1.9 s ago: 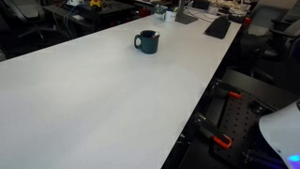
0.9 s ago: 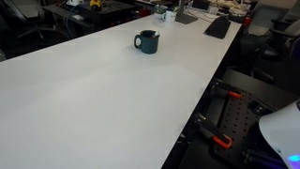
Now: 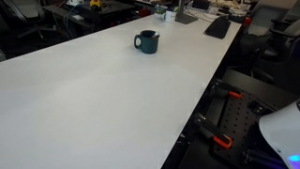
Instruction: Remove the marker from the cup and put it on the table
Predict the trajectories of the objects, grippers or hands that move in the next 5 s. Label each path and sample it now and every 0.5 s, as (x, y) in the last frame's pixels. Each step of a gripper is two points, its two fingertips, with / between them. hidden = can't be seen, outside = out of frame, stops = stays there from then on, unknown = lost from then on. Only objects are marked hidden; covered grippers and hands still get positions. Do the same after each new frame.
gripper: outside outside outside outside/(158, 7) (158, 2)/(147, 13) (158, 10)/(148, 20) (158, 16)/(149, 26) (154, 20)/(145, 30) (151, 30)/(143, 37) (152, 30)/(143, 36) (150, 27)/(141, 33)

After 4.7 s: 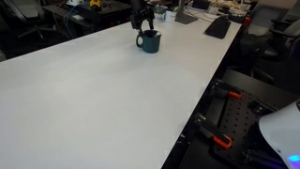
white marker with orange cap: (153, 38) (153, 38) (153, 38) (153, 38) (153, 38) (154, 38) (153, 39) (152, 34) (142, 14) (122, 10) (124, 37)
gripper: (152, 29)/(142, 35) (150, 25)/(141, 31) (154, 25)/(146, 30) (160, 25)/(152, 30) (160, 31)/(153, 36) (160, 32)/(154, 37) (158, 35)/(157, 37) (156, 31)/(155, 32) (153, 2)/(151, 3) (125, 5)/(124, 8) (132, 36)/(131, 39)

